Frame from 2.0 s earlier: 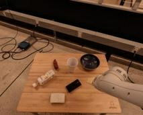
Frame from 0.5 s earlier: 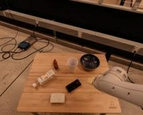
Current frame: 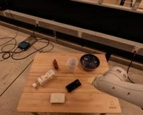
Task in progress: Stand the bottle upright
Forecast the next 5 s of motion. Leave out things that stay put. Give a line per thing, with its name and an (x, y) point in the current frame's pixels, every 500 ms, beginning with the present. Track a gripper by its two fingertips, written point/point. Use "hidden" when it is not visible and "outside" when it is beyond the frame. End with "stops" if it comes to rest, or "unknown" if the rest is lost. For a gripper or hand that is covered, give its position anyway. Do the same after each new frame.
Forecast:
robot's right gripper: (88, 82)/(103, 90) (88, 82)/(103, 90) (89, 82)/(104, 90) (89, 82)/(104, 90) (89, 82)/(104, 90) (89, 82)/(104, 90) (85, 80)/(101, 84) (75, 79)/(89, 76) (65, 77)/(79, 74) (56, 79)/(69, 73) (51, 80)/(63, 72)

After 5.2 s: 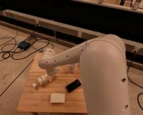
robot's right gripper: (50, 81)/(60, 71) (46, 84)/(53, 72) (45, 85)/(52, 72) (46, 85)/(52, 72) (48, 82)/(49, 69) (45, 85)/(43, 72) (45, 84)/(40, 73) (45, 86)/(40, 76) (44, 85)/(40, 77) (42, 82)/(42, 80) (40, 77)/(40, 77)

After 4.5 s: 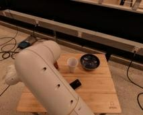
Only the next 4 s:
clear plastic bottle with white cap: hidden hidden hidden (43, 72) (44, 72) (46, 72) (48, 73) stops
robot's right gripper: (42, 82)/(42, 80) (40, 77)/(40, 77) (39, 75)/(39, 74) (40, 73)/(40, 72) (41, 71)/(41, 70) (43, 71)/(43, 70) (45, 71)/(46, 71) (45, 76)/(48, 68) (44, 80)/(50, 66)

